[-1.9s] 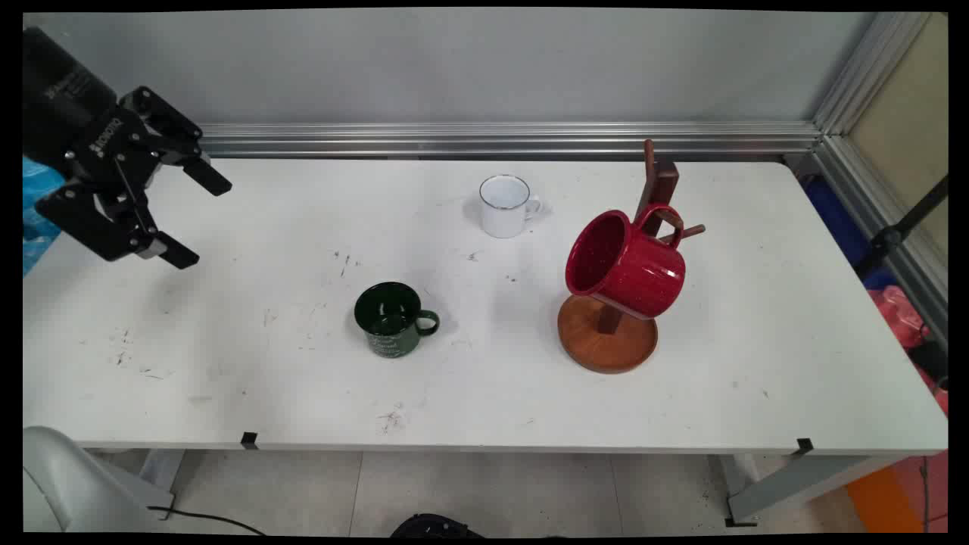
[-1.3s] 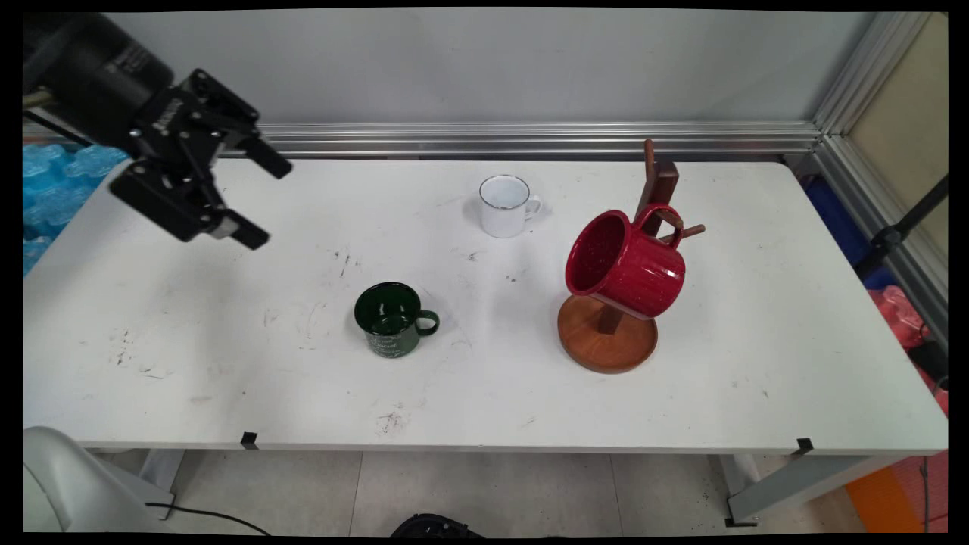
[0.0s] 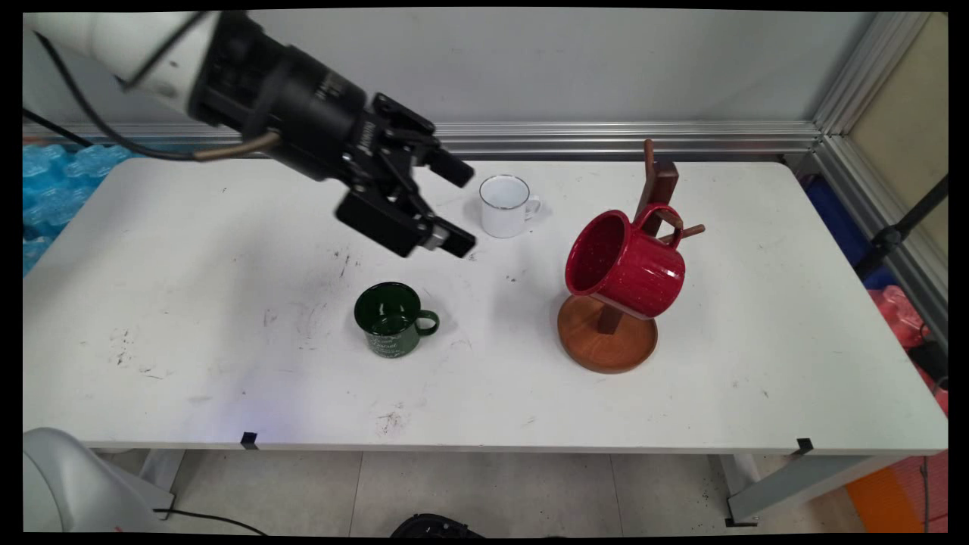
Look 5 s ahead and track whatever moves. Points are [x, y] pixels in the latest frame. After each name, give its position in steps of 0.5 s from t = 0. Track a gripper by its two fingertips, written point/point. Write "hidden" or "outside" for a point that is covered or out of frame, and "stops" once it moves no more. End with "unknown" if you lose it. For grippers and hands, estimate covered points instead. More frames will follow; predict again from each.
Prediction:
red mug: [627, 263] [627, 263] [627, 263] [627, 263] [627, 263] [627, 263] [632, 265] [636, 263] [648, 258] stops
black robot gripper: [469, 248]/[468, 179] [535, 263]/[525, 195] [591, 283]/[568, 218] [625, 296]/[602, 239] [648, 309]/[622, 252] [660, 311]/[635, 259] [657, 303]/[645, 284] [657, 300]/[650, 291] [667, 298]/[661, 289] [671, 300]/[665, 291] [661, 309]/[656, 297]

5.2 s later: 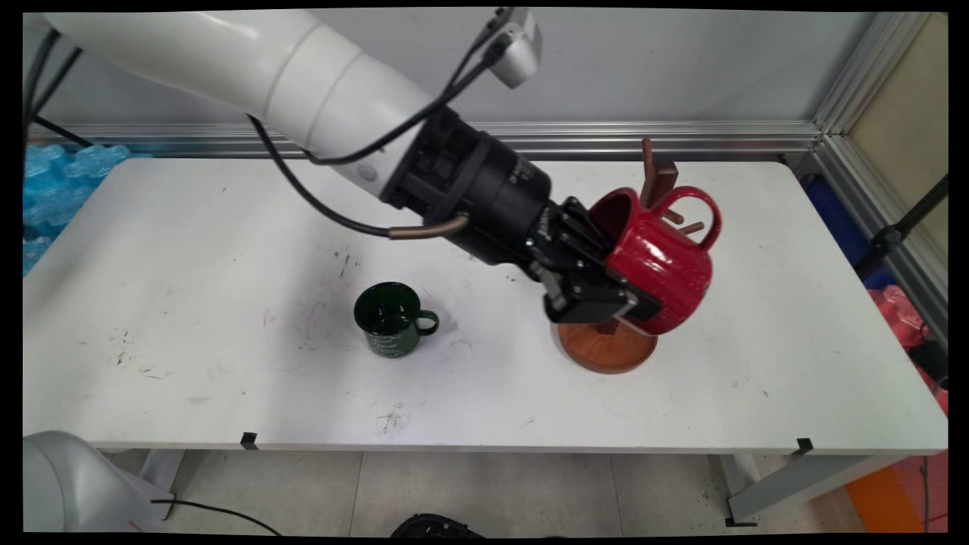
red mug: [648, 260] [594, 247] [540, 233] [486, 202] [449, 162] [430, 139] [422, 136] [418, 152] [414, 180] [414, 205] [416, 227]
black robot gripper: [657, 312]/[653, 300] [598, 299]/[595, 288] [539, 284]/[537, 273] [482, 251]/[482, 241] [442, 207]/[443, 198] [424, 182]/[424, 173] [416, 176]/[416, 168] [412, 190]/[412, 181] [409, 213]/[409, 204] [410, 237]/[410, 228] [411, 257]/[411, 248]

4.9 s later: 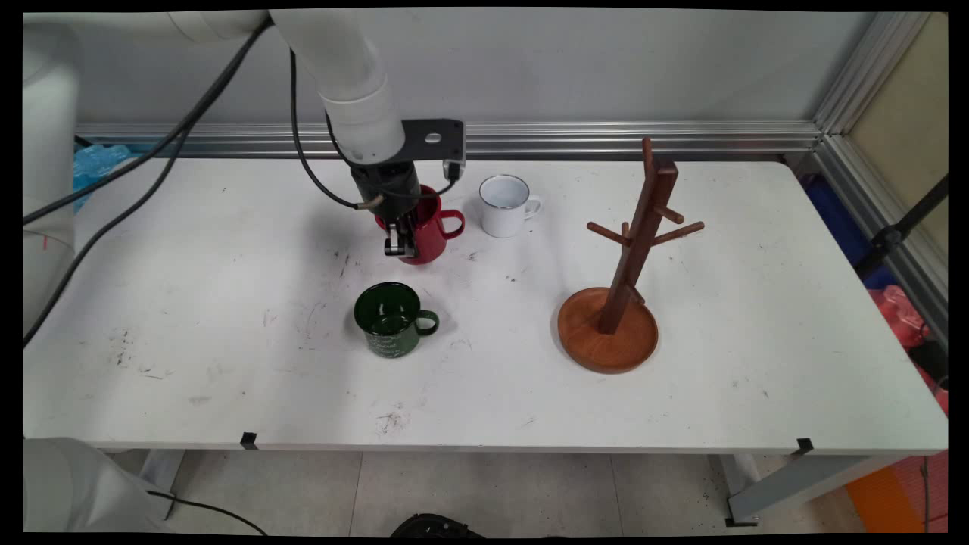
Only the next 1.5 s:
red mug: [415, 224] [420, 234] [424, 239] [428, 243]
black robot gripper: [410, 254]/[410, 245] [414, 264]/[414, 255] [418, 269]/[418, 260] [425, 282]/[418, 248]

